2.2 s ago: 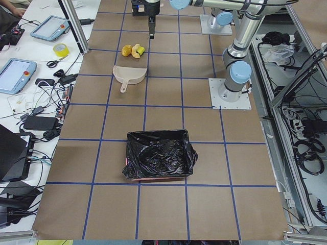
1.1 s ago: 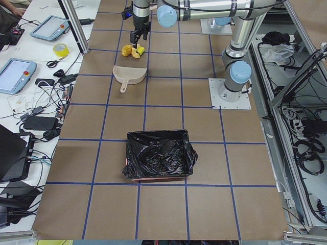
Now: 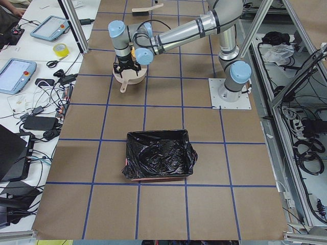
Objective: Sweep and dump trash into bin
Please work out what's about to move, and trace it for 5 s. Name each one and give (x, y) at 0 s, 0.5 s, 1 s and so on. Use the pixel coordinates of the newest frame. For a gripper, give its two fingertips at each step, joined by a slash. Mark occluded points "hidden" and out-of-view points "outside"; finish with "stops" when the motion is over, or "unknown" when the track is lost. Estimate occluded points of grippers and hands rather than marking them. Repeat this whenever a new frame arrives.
beige hand brush with black bristles: (144, 11) (144, 11) (144, 11) (144, 11) (144, 11) (145, 12) (144, 13) (144, 14) (144, 17) (145, 25) (146, 33)
robot's left gripper: (123, 78)/(137, 76) (118, 82)/(132, 81) (115, 84)/(129, 84) (119, 89)/(132, 87) (120, 90)/(133, 88) (120, 89)/(133, 87) (122, 88)/(130, 87) (123, 88)/(128, 88) (122, 85)/(127, 85) stops
robot's right gripper: (156, 3)/outside (157, 8)/(154, 3) (158, 9)/(156, 4) (159, 9)/(157, 5) (159, 9)/(158, 7) (159, 9)/(158, 7) (158, 7)/(158, 5) (159, 9)/(158, 7) (159, 17)/(160, 15) (162, 24)/(162, 22) (162, 35)/(163, 32)

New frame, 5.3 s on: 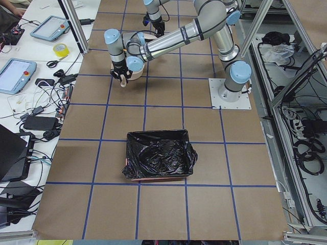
beige hand brush with black bristles: (147, 37) hidden hidden hidden hidden hidden hidden hidden hidden (134, 37) (133, 39)
robot's right gripper: (162, 41)/(164, 38) (163, 46)/(164, 44) (161, 50)/(163, 48) (155, 53)/(157, 51) (155, 55)/(157, 53) (157, 57)/(158, 55) (159, 60)/(160, 58) (159, 59)/(160, 57) (154, 43)/(154, 41) (146, 37)/(146, 34) (143, 41)/(143, 39)

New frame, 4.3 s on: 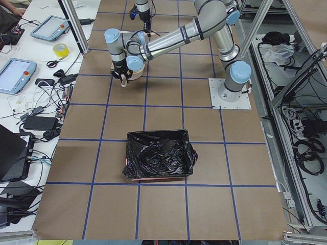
beige hand brush with black bristles: (134, 36) (133, 38) (133, 40) (134, 43) (137, 50) (141, 56) (143, 60) (141, 51) (140, 42) (138, 25) (137, 10)
robot's right gripper: (149, 37)/(150, 35) (143, 39)/(143, 37) (145, 46)/(145, 44) (150, 54)/(150, 51) (155, 61)/(155, 59) (156, 66)/(156, 64) (156, 64)/(156, 61) (155, 57)/(155, 55) (152, 48)/(152, 46) (150, 22)/(150, 20) (152, 8)/(153, 6)

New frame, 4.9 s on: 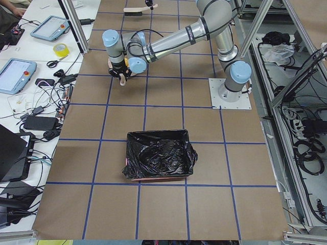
beige dustpan: (125, 67) (128, 79) (130, 91) (138, 105) (148, 123) (155, 141) (161, 159) (161, 162) (161, 163) (162, 162) (165, 161)
orange-yellow potato-shaped lump: hidden hidden hidden hidden hidden hidden (161, 148) (161, 149) (161, 149) (164, 147) (169, 143)
pale croissant: (126, 62) (129, 74) (132, 86) (139, 101) (147, 119) (152, 140) (156, 161) (157, 163) (157, 164) (162, 161) (171, 155)
yellow sponge: hidden hidden (141, 93) (147, 102) (157, 121) (164, 143) (172, 164) (172, 167) (171, 169) hidden hidden
robot's left gripper: (121, 81)/(126, 80) (120, 86)/(125, 86) (121, 101)/(127, 101) (127, 119)/(133, 120) (137, 139)/(143, 141) (139, 160)/(145, 164) (133, 173)/(138, 178) (129, 171)/(133, 177) (130, 169)/(135, 175) (134, 162)/(139, 168) (140, 156)/(144, 161)
robot's right gripper: (152, 10)/(152, 8) (152, 6)/(152, 4) (152, 8)/(152, 7) (152, 9)/(152, 8) (152, 9)/(152, 8) (152, 9)/(152, 7) (152, 9)/(152, 7) (152, 9)/(153, 7) (152, 8)/(152, 6) outside outside

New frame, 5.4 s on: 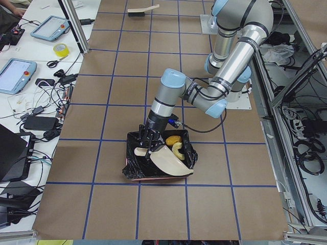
beige dustpan: (167, 160) (162, 152) (152, 124) (141, 93) (132, 75) (128, 75) (124, 76) stops
robot's left gripper: (142, 152)/(146, 157) (137, 147)/(142, 152) (123, 122)/(128, 126) (115, 91)/(121, 94) (115, 84)/(121, 86) (116, 84)/(121, 84) (118, 88)/(123, 88) (119, 88)/(124, 87) (120, 87)/(126, 87) (118, 78)/(129, 77) (124, 57)/(136, 54)

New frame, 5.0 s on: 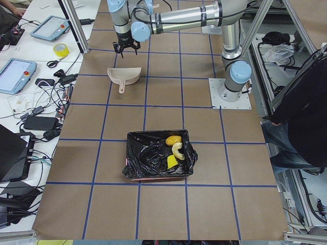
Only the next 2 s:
robot's left gripper: (124, 57)/(136, 54) (134, 42)/(147, 34) (145, 40)/(151, 30) (149, 42)/(151, 32) (149, 41)/(151, 31)

